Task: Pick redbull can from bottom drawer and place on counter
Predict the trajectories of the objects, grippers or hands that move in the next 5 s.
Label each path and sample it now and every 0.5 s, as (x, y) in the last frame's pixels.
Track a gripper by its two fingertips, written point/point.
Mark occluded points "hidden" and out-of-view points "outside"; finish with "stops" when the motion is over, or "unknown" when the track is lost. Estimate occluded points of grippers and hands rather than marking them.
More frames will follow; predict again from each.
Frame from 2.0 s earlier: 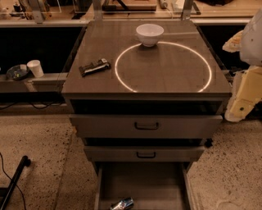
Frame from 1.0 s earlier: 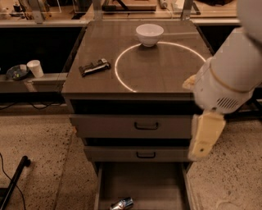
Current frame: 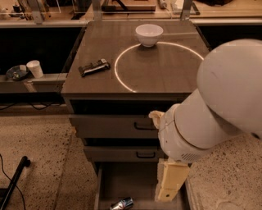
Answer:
robot gripper: (150, 115)/(163, 199) (152, 121)/(168, 194) (154, 127)/(172, 189) (154, 130)/(176, 187) (154, 134)/(176, 188) (152, 156)/(176, 203) (152, 172)/(177, 208) (151, 174)/(177, 208) (148, 180)/(174, 208) (146, 185)/(171, 208) (145, 184)/(169, 208)

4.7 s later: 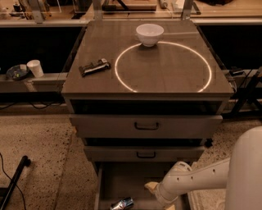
robot gripper: (146, 185)/(171, 208) (144, 183)/(168, 208) (142, 180)/(166, 208) (141, 178)/(163, 208) (139, 178)/(159, 208) (135, 178)/(155, 208) (130, 181)/(150, 208) (126, 185)/(145, 208) (120, 191)/(136, 208) (118, 191)/(134, 208) (117, 193)/(133, 208)

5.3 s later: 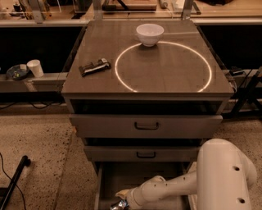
blue and silver Red Bull can: (122, 205) (122, 205) (122, 205) (121, 204) (120, 203) (119, 203) (119, 203) (123, 204) (125, 205) (127, 206) (131, 205)
robot gripper: (116, 194)/(133, 208) (120, 190)/(135, 208) (123, 188)/(136, 208) (122, 190)/(132, 208) (122, 194)/(127, 208) (122, 194)/(126, 207) (122, 195)/(126, 208) (125, 195)/(129, 208) (127, 196)/(132, 208) (129, 196)/(135, 208) (132, 195)/(138, 208)

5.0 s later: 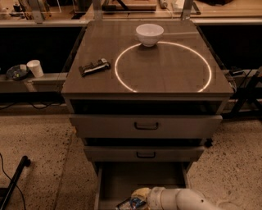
blue and silver Red Bull can: (131, 205) (137, 206) (138, 203) (137, 194) (140, 173) (142, 161) (145, 158) (152, 126) (157, 96) (155, 79) (150, 75)
robot gripper: (132, 195)/(138, 208) (139, 196)/(145, 208) (141, 193)/(148, 208) (141, 183)/(149, 200) (145, 162)/(154, 178) (148, 150)/(158, 166) (151, 147)/(159, 163) (158, 115)/(166, 133) (163, 85)/(169, 106) (163, 68)/(167, 90) (159, 64)/(162, 86)

